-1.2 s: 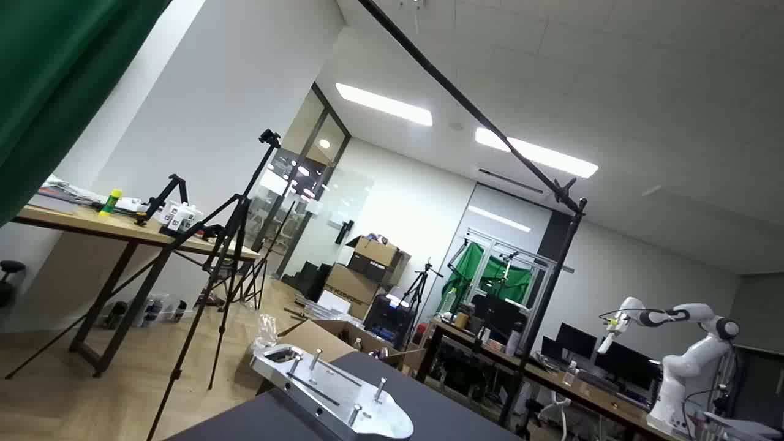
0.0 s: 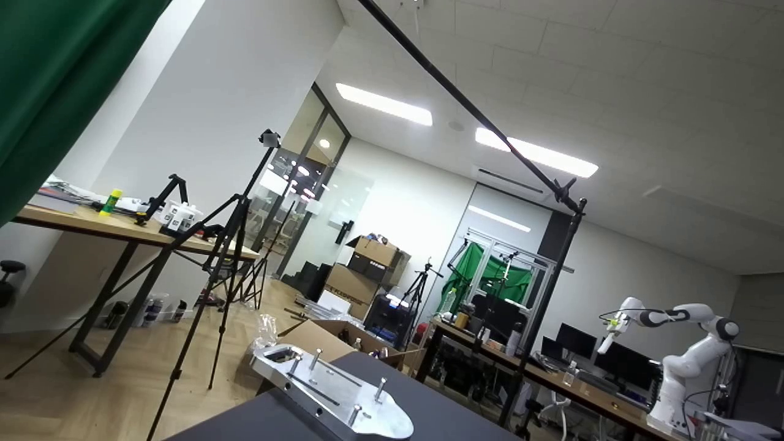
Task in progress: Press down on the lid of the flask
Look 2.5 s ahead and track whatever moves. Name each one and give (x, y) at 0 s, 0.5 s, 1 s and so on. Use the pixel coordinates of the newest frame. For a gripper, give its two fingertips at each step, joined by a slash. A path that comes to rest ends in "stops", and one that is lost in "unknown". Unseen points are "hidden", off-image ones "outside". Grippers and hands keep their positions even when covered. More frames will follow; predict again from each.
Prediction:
black robot gripper: outside outside (753, 387)/(760, 384) (754, 410)/(762, 406) (757, 423)/(765, 418) (759, 433)/(768, 428)

